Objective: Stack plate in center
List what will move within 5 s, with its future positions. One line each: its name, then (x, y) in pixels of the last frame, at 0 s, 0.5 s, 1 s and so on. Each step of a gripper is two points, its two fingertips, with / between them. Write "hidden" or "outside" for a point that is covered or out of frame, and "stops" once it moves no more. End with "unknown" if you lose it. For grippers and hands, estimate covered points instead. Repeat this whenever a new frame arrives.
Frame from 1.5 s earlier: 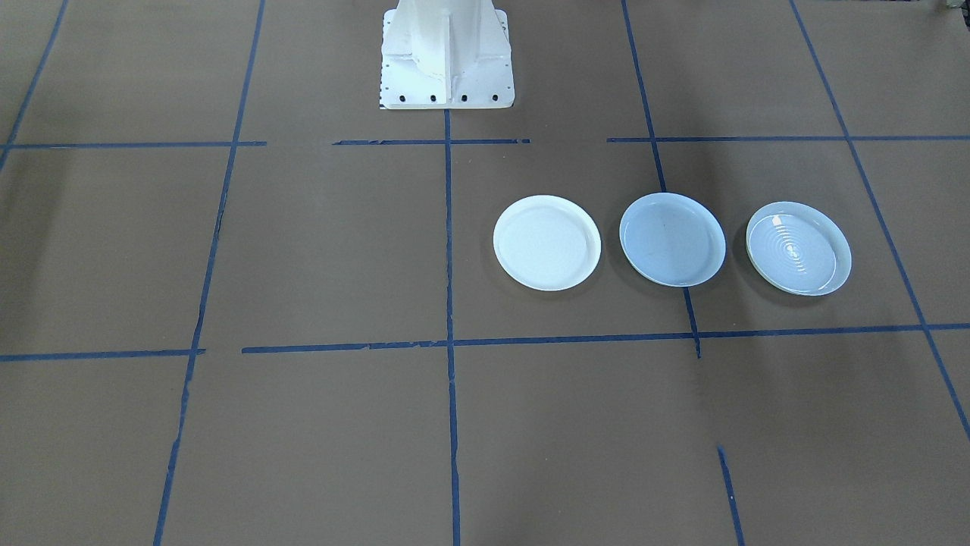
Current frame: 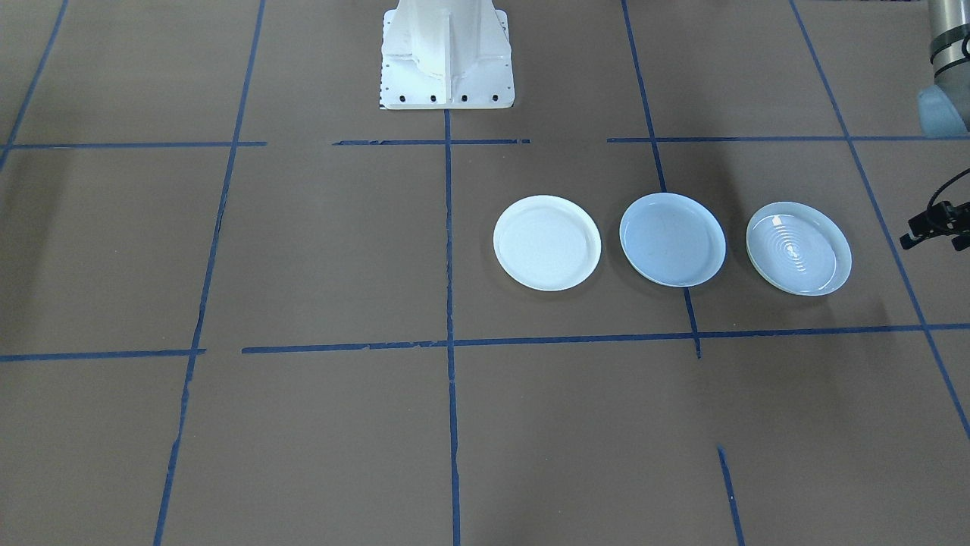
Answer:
light blue plate: (799, 249) (799, 249) (799, 249) (799, 248) (803, 245) (806, 242) (794, 239) (740, 235) (697, 234) (674, 238) (673, 238)
robot gripper: (902, 240)/(905, 247) (875, 241)/(878, 248) (848, 243)/(851, 249) (830, 243)/(833, 249) (839, 238)/(842, 244) (848, 233)/(851, 239) (841, 227)/(844, 233) (786, 220)/(790, 226) (740, 214)/(743, 220) (709, 211)/(712, 217) (660, 216)/(663, 223)

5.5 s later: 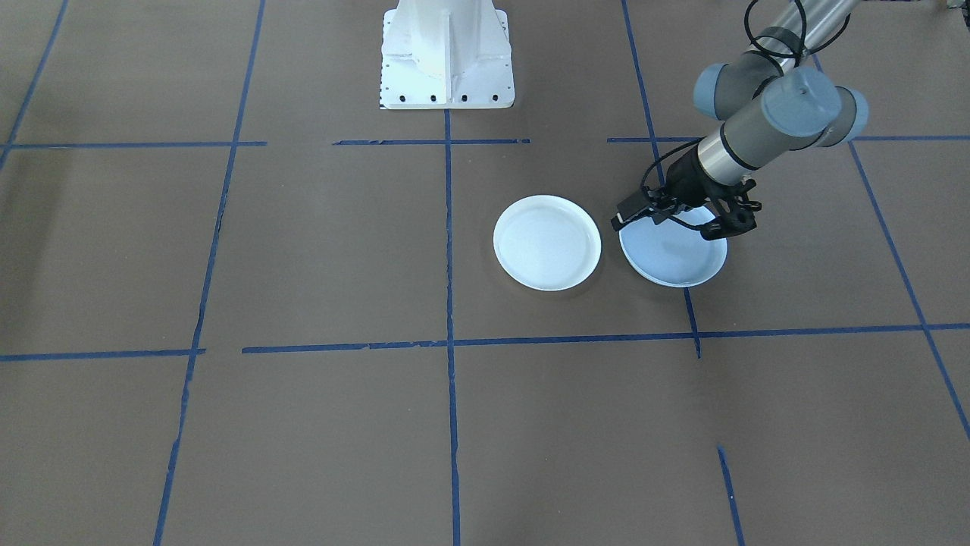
white plate: (547, 243) (547, 243) (541, 240) (534, 237) (572, 235) (627, 234) (682, 232) (677, 235) stops
robot gripper: (612, 221)/(617, 229) (572, 228)/(577, 236) (571, 222)/(575, 229) (574, 215)/(578, 221) (616, 213)/(620, 219) (674, 213)/(678, 219) (732, 214)/(735, 220) (730, 214)/(734, 222) (754, 215)/(758, 224) (832, 219)/(836, 227) (910, 222)/(914, 230)

